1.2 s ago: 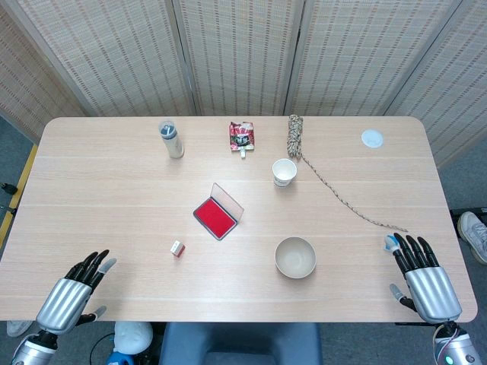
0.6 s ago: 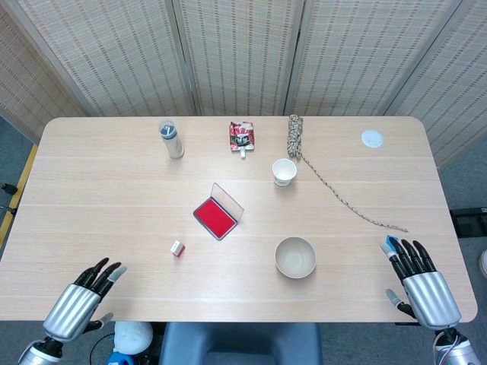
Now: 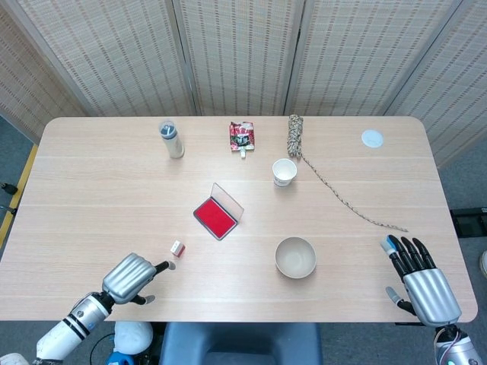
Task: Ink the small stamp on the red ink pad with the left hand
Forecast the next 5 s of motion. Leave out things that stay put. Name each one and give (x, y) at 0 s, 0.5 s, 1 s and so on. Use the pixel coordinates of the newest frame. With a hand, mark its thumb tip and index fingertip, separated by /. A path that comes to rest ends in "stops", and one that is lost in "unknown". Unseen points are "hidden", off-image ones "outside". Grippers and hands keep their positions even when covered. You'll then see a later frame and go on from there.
small white and red stamp: (178, 249) (178, 249) (178, 249) (178, 249) (178, 249) (177, 249) (176, 249) (186, 242) hidden hidden hidden
left robot hand: (153, 297)/(174, 267) (166, 269)/(183, 241) (171, 258)/(185, 236) (172, 255)/(185, 236) (172, 255)/(184, 236) (171, 254)/(183, 237) (170, 254)/(182, 237) (180, 248)/(193, 231) (205, 235)/(217, 220) (221, 227)/(233, 213) (223, 224)/(235, 210)
right robot hand: (387, 288)/(383, 243) (390, 287)/(385, 239) (393, 287)/(389, 238) (396, 287)/(392, 237) (397, 285)/(394, 235) (397, 283)/(394, 233) (396, 282)/(392, 232) (397, 281)/(394, 232) (403, 276)/(403, 226) (408, 271)/(412, 222) (413, 269)/(417, 220)

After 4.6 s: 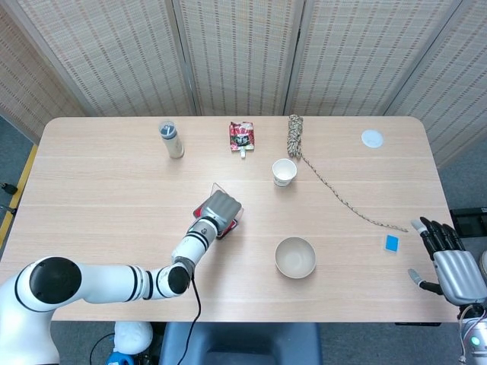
small white and red stamp: hidden hidden hidden hidden hidden (199, 235) (195, 240) (191, 246) stops
left robot hand: (224, 226)/(236, 211) (223, 224)/(235, 210) (220, 225)/(233, 210) (219, 228)/(232, 213) (214, 232)/(227, 216) (201, 238)/(214, 222) (190, 247)/(202, 230) (186, 253)/(197, 236) (184, 256)/(195, 238) (180, 258)/(194, 234) (159, 269)/(175, 231)
right robot hand: (409, 270)/(413, 221) (414, 269)/(418, 220) (416, 268)/(421, 219) (416, 269)/(420, 220) (414, 272)/(418, 222) (410, 276)/(413, 225) (407, 278)/(407, 228) stops

